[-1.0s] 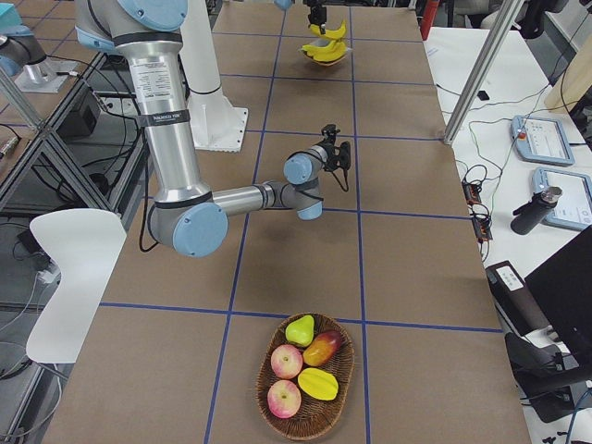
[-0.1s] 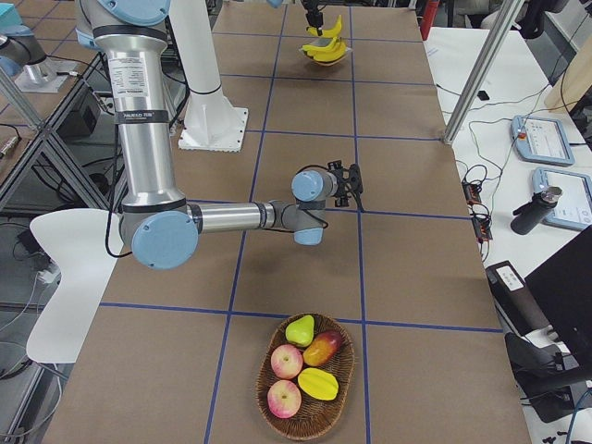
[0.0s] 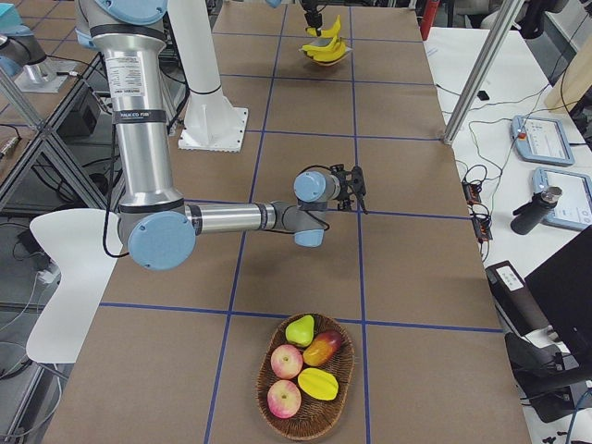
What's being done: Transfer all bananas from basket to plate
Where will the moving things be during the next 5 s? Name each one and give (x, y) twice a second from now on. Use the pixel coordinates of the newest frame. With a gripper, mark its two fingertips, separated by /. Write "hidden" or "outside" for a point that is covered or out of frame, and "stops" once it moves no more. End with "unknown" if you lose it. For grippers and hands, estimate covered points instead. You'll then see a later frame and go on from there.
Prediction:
yellow banana: (327, 30) (324, 30) (321, 30) (319, 31) (322, 34) (324, 37) (324, 40) stops
robot's left gripper: (316, 35)/(319, 36) (309, 32)/(313, 34) (306, 33)/(310, 35) (307, 34)/(310, 37) (310, 38)/(313, 40) (312, 41)/(315, 43) (312, 43)/(316, 45) (310, 37)/(316, 42) (315, 27)/(318, 32) (324, 14)/(323, 21) (332, 6)/(330, 15)
robot's right gripper: (346, 175)/(351, 199) (351, 184)/(356, 208) (357, 191)/(363, 217) (363, 206)/(371, 231) (364, 209)/(373, 235) (364, 209)/(373, 235) (364, 208)/(373, 234) (367, 210)/(375, 237) (368, 215)/(375, 243) (361, 241)/(369, 270) (363, 260)/(372, 291)

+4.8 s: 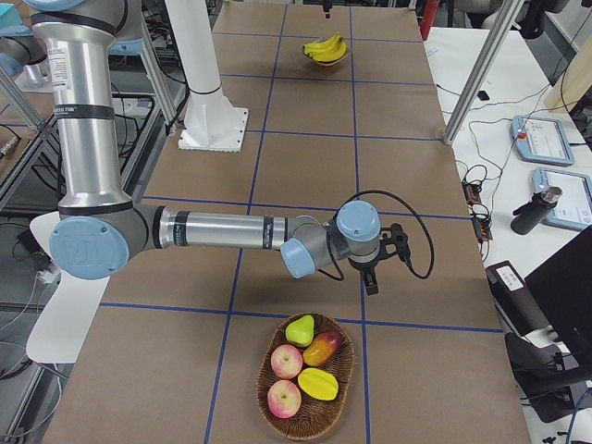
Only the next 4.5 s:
robot's left gripper: (330, 8)/(327, 17) (335, 1)/(334, 10) outside/(337, 8) (335, 4)/(335, 11) (335, 6)/(335, 12) (338, 5)/(338, 13) outside/(339, 8) outside/(339, 3) outside outside
robot's right gripper: (361, 256)/(370, 286) (362, 264)/(371, 294) (351, 262)/(361, 292) (349, 261)/(359, 291) (349, 261)/(359, 291) (347, 261)/(357, 292) (343, 255)/(352, 286) (338, 252)/(346, 283) (336, 256)/(343, 287) (334, 259)/(341, 290)

